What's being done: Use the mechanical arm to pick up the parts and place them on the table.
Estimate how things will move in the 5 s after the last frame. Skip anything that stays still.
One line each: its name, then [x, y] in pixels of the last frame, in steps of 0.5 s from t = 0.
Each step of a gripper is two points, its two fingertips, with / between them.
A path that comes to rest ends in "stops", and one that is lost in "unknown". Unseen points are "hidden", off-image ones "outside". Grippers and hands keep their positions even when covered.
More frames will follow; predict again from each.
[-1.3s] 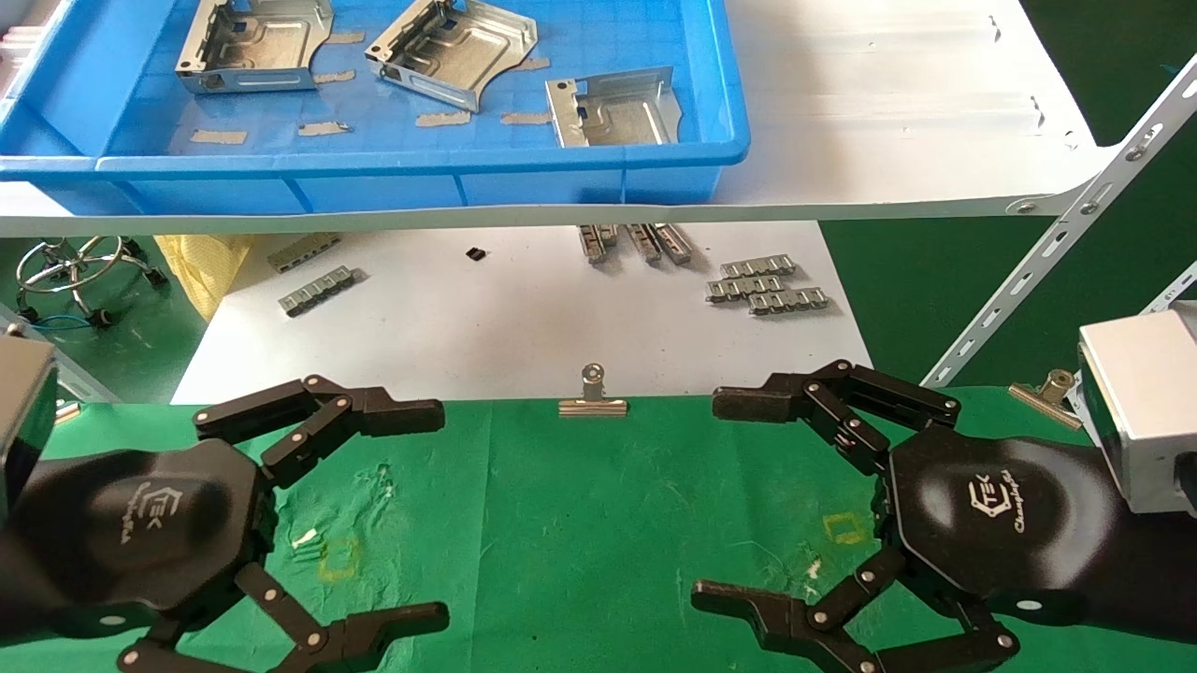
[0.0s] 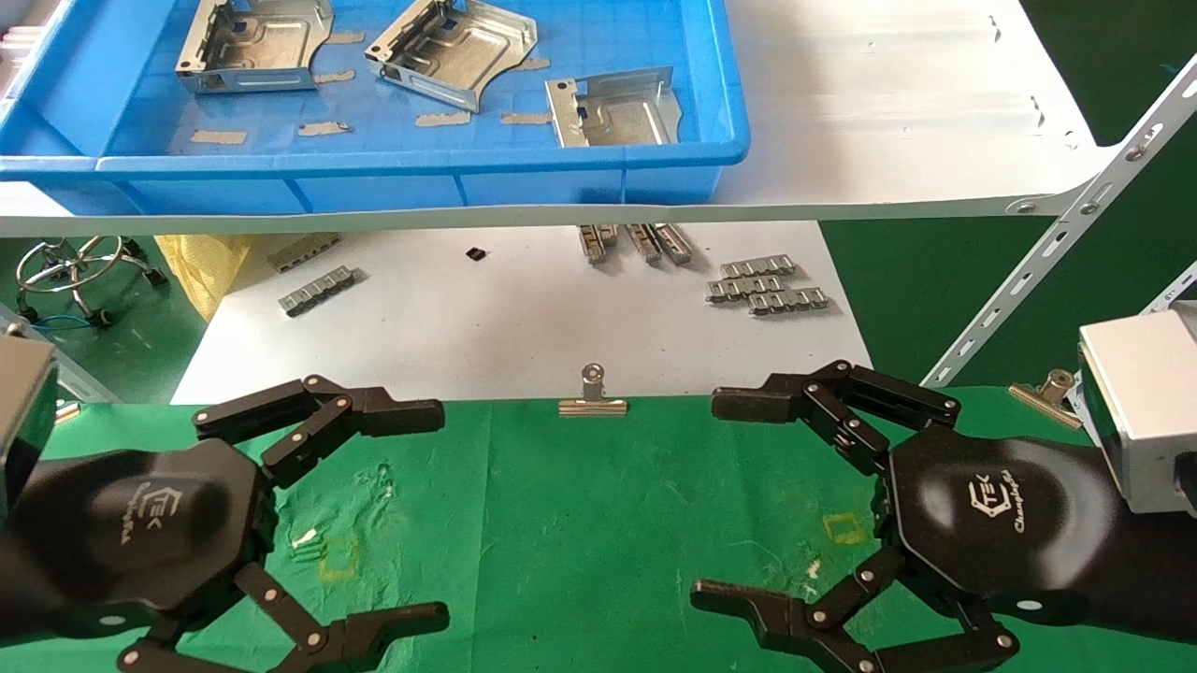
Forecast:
stamped metal bracket: [453, 50] [453, 50] [453, 50] [453, 50] [453, 50] [453, 50] [455, 50] [457, 50] [457, 41] [455, 26] [444, 115]
robot's left gripper: [442, 591]/[438, 425] [442, 591]/[438, 425] [442, 591]/[438, 425] [440, 557]/[433, 397] [446, 199]/[405, 99] [477, 24]/outside [451, 24]/outside [445, 30]/[390, 5] [433, 5]/outside outside outside
robot's right gripper: [705, 598]/[711, 406] [694, 579]/[700, 418] [676, 534]/[681, 449] [672, 501]/[673, 478] [672, 494]/[672, 484] [672, 494]/[672, 484] [672, 496]/[672, 482] [673, 521]/[677, 460] [688, 567]/[694, 425] [703, 595]/[709, 408] [706, 600]/[712, 406]

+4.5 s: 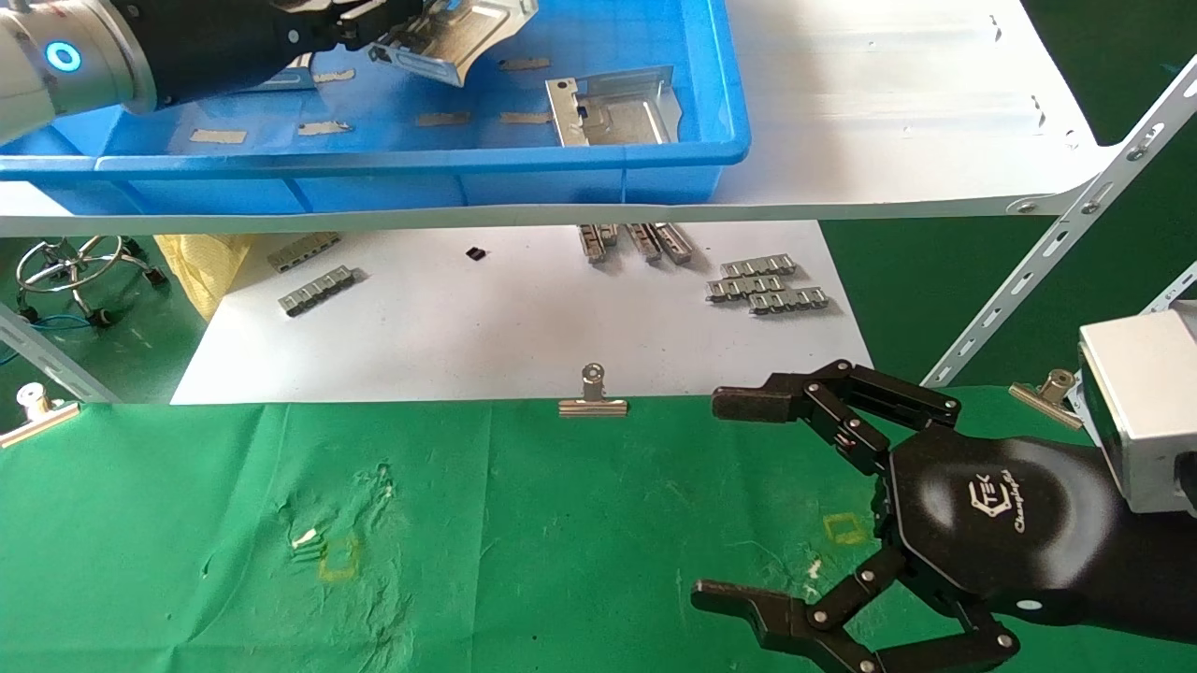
stamped metal bracket: [455, 26] [444, 115] [434, 204] [394, 377] [358, 503] [339, 538] [329, 565] stops
robot's left gripper: outside outside [408, 9]/outside [376, 319]/[373, 302] [358, 450]/[357, 437] [339, 473]/[339, 460] [336, 522]/[337, 508] [349, 498]/[348, 475] [367, 449]/[350, 400] [372, 461]/[349, 387] [395, 464]/[372, 373]

